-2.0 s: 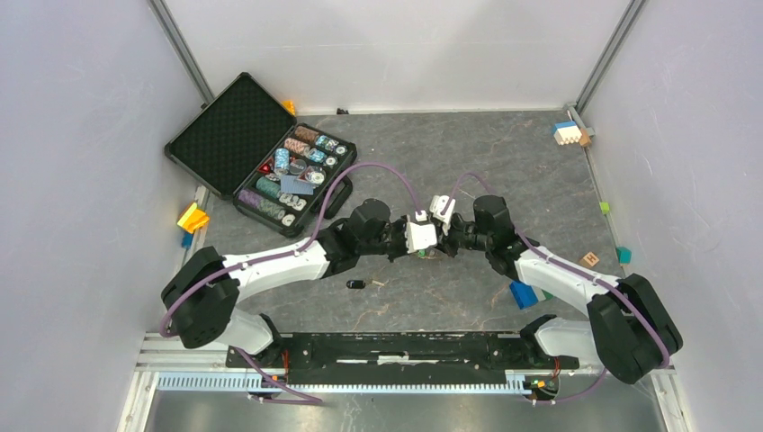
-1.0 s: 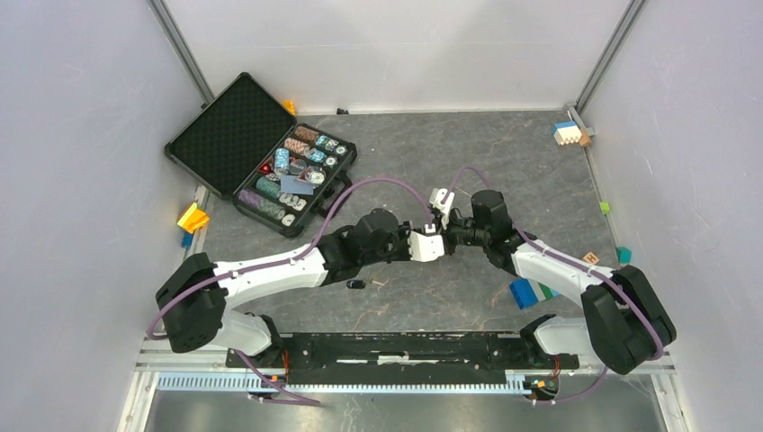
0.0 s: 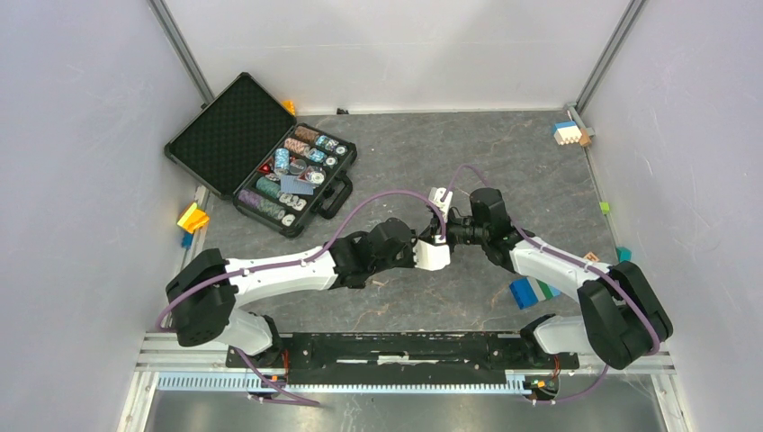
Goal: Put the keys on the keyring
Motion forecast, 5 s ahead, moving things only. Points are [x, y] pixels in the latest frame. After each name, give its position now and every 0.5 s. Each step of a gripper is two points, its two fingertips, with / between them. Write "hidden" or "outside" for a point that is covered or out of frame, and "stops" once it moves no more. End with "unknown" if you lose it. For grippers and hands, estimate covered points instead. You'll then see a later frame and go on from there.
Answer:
robot's left gripper: [410, 240]/[410, 240] [414, 240]/[414, 240] [415, 240]/[415, 240] [414, 241]/[414, 241] [415, 239]/[415, 239] [416, 237]/[416, 237] [416, 234]/[416, 234] [417, 233]/[417, 233] [417, 230]/[417, 230] [417, 226]/[417, 226] [412, 222]/[412, 222]

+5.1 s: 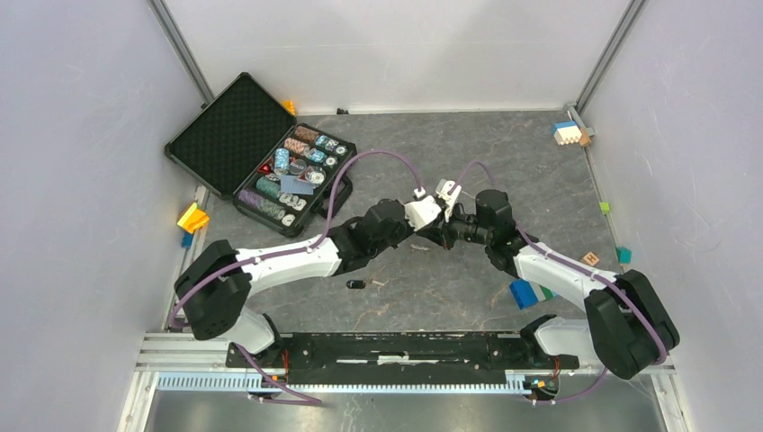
key with green tag: hidden hidden [384, 245] [387, 260] stops
metal keyring with keys: [420, 242] [418, 247] [430, 245] [436, 251] [434, 252] [433, 253] stops
robot's left gripper: [405, 216]/[405, 216] [388, 201]/[388, 201] [381, 245]/[381, 245] [385, 242]/[394, 254] [405, 228]/[416, 239] [418, 231]/[428, 233] [422, 238]/[429, 237] [428, 238]/[431, 238] [429, 239]/[429, 239] stops
robot's right gripper: [416, 231]/[416, 231] [417, 236]/[417, 235] [426, 234]/[426, 233] [432, 237]/[433, 236] [429, 240]/[429, 240] [429, 240]/[429, 240] [429, 240]/[429, 239] [429, 240]/[429, 240] [430, 240]/[430, 240] [429, 243]/[429, 243] [427, 247]/[428, 244]

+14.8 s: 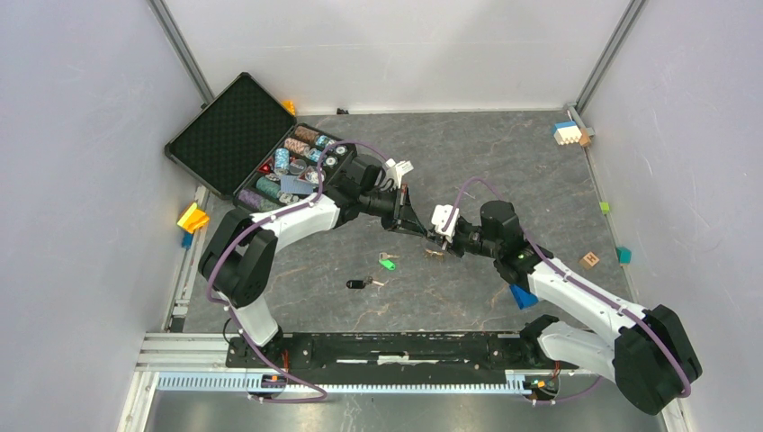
robot's left gripper: [427, 234]/[427, 234] [427, 234]/[427, 234] [426, 235]/[426, 235] [427, 233]/[427, 233] [428, 231]/[428, 231] [425, 229]/[427, 229] [418, 223]/[421, 223] [397, 216]/[400, 221] [381, 235]/[382, 241] [376, 243]/[376, 248] [369, 244]/[369, 249]
robot's right gripper: [427, 236]/[428, 230] [427, 237]/[429, 231] [428, 238]/[429, 232] [429, 233]/[429, 233] [431, 230]/[431, 230] [432, 228]/[432, 228] [432, 228]/[432, 228] [435, 229]/[435, 229] [439, 223]/[439, 223] [437, 221]/[437, 221] [430, 236]/[430, 236]

